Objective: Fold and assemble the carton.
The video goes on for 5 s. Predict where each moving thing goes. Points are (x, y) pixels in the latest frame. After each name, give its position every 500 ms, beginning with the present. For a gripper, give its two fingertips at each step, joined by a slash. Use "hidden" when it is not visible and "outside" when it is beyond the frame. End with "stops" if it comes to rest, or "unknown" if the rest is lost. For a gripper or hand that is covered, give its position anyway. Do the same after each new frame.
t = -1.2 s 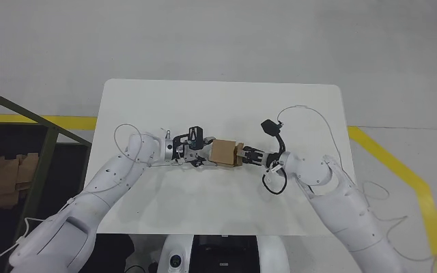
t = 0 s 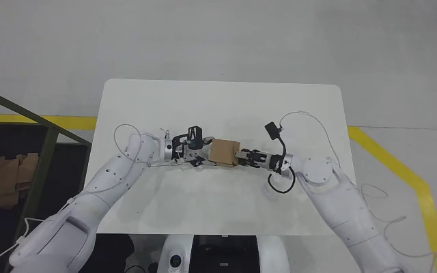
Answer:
robot's left gripper: (214, 140)/(216, 166) (214, 140)/(215, 166) (214, 139)/(216, 166) (215, 140)/(216, 166) (216, 140)/(217, 166) (215, 140)/(216, 166) (215, 139)/(216, 166) (215, 130)/(217, 168) (202, 117)/(206, 159) (167, 88)/(184, 124) (152, 73)/(173, 107)
robot's right gripper: (235, 153)/(237, 155) (236, 154)/(238, 155) (234, 154)/(237, 155) (231, 154)/(233, 155) (236, 152)/(240, 154) (235, 152)/(236, 152) (233, 151)/(237, 153) (238, 147)/(250, 151) (246, 138)/(262, 135) (269, 116)/(289, 109) (296, 98)/(323, 92)

